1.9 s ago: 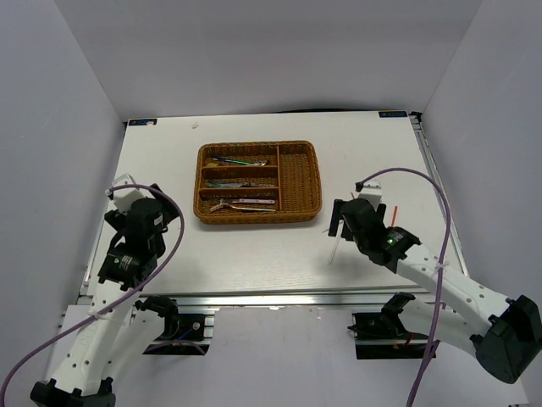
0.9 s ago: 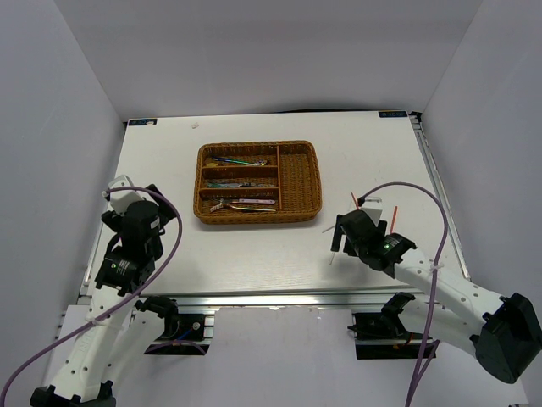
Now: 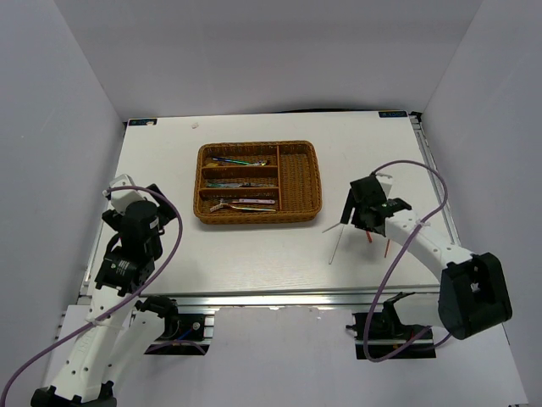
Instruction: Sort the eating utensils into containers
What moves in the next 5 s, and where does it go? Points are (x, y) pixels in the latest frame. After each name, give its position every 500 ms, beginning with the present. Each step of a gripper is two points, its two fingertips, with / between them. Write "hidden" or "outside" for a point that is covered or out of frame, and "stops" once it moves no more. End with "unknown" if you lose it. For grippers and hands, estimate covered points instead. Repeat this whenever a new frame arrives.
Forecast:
white chopstick: (352, 216) (352, 216) (352, 216) (353, 217) (354, 219) (355, 202) (320, 174) (302, 174) (299, 175) (298, 180) (296, 184)
robot's right gripper: (349, 220)/(374, 227) (358, 197)/(376, 209) (365, 203)/(376, 212) (367, 205)/(371, 209) (372, 210)/(373, 211) (375, 190)/(375, 190) (325, 138)/(326, 139) (300, 148)/(301, 148) (297, 148)/(297, 148) (296, 154)/(298, 154) (298, 156)/(306, 156)

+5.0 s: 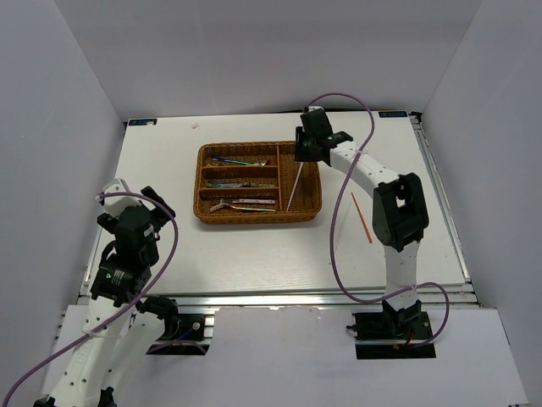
robot's right gripper: (297, 156)/(305, 156) (323, 165)/(349, 171) (336, 199)/(362, 206) (343, 209)/(369, 219) (343, 210)/(369, 220) (340, 214)/(366, 223) (336, 216)/(361, 226) (325, 230)/(349, 238) (333, 237)/(335, 237) (336, 239)/(336, 239) (345, 243)/(345, 243)

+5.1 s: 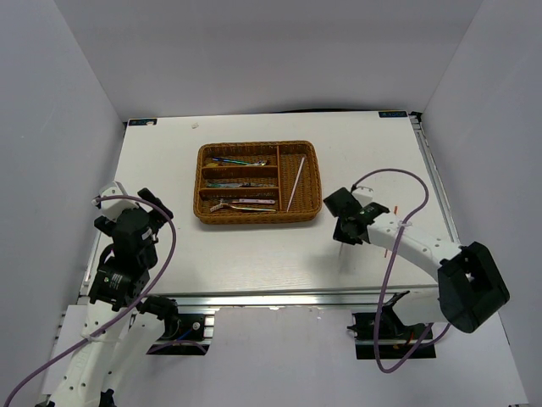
white chopstick: (342, 239) (302, 169) (297, 177) (299, 184) stops
orange chopstick: hidden (362, 218) (362, 218) (362, 218) (362, 218) (362, 218) (361, 216) (333, 199) (299, 173) hidden (290, 185)
robot's right gripper: (344, 237)/(344, 237) (303, 171)/(303, 171) (297, 180)/(297, 180) (292, 177)/(306, 177) (354, 198)/(369, 201) (361, 233)/(373, 235) (361, 233)/(361, 233) (330, 218)/(330, 218) (290, 190)/(290, 190) (288, 189)/(293, 190) (340, 199)/(365, 207)

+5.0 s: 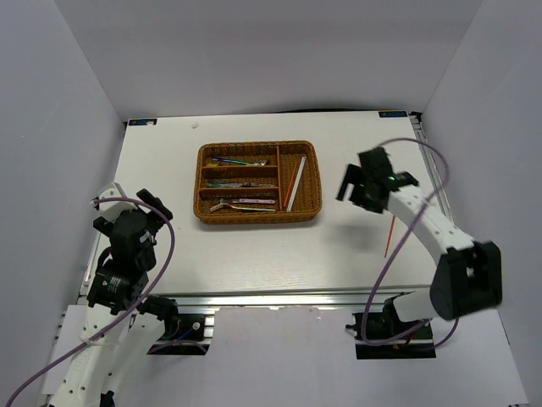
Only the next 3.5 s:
orange chopstick: (390, 231) (390, 231) (387, 231) (372, 221) (321, 177) (294, 173) (292, 183) (292, 184)
robot's right gripper: (340, 199)/(365, 207) (385, 227)/(408, 239) (389, 218)/(397, 223) (382, 216)/(382, 216) (321, 166)/(321, 166) (294, 161)/(299, 162) (312, 165)/(337, 169) (378, 194)/(411, 199)

